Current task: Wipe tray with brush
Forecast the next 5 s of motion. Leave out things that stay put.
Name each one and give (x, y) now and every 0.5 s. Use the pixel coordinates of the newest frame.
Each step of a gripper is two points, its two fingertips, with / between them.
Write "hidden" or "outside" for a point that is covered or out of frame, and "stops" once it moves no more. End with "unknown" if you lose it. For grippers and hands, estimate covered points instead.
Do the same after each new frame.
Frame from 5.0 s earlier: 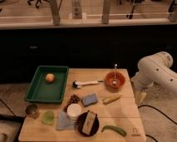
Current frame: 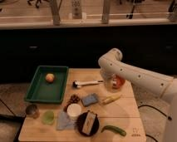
white dish brush: (87, 83) (88, 83) (88, 84) (88, 84) (89, 84) (89, 84) (89, 84) (90, 84) stops
robot's right gripper: (109, 90)/(101, 75) (106, 90)/(98, 75) (106, 89)/(97, 75) (105, 88)/(96, 74) (104, 87)/(95, 75) (102, 88)/(92, 75) (99, 89)/(89, 77) (97, 90)/(88, 79) (96, 90)/(89, 81) (93, 88)/(91, 85) (94, 85)/(93, 84)

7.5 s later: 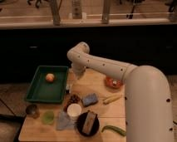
white dish brush: (75, 80) (72, 79) (69, 78) (67, 76) (65, 74) (63, 73) (61, 75) (59, 77) (60, 78) (61, 76) (56, 75)
green plastic tray: (48, 85) (47, 85) (45, 84) (44, 84) (44, 84) stops
red-yellow apple: (50, 78) (50, 78) (48, 78) (47, 77) stops
robot's right gripper: (79, 80)/(78, 79) (73, 79)/(72, 78) (71, 78)/(70, 77) (70, 76)/(69, 76) (72, 73)/(71, 73) (66, 71)/(65, 71) (60, 73)/(59, 73) (61, 76)/(60, 75) (62, 79)/(61, 78) (64, 76)/(63, 76) (58, 74)/(57, 73)

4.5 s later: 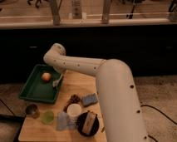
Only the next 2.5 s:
white dish brush: (61, 76) (56, 75) (50, 81) (56, 82) (57, 78) (54, 77)
robot's right gripper: (64, 76)/(63, 76) (58, 74)/(57, 73) (52, 79)/(52, 79) (59, 81)/(58, 81) (62, 75)/(61, 75) (53, 77)/(52, 76)

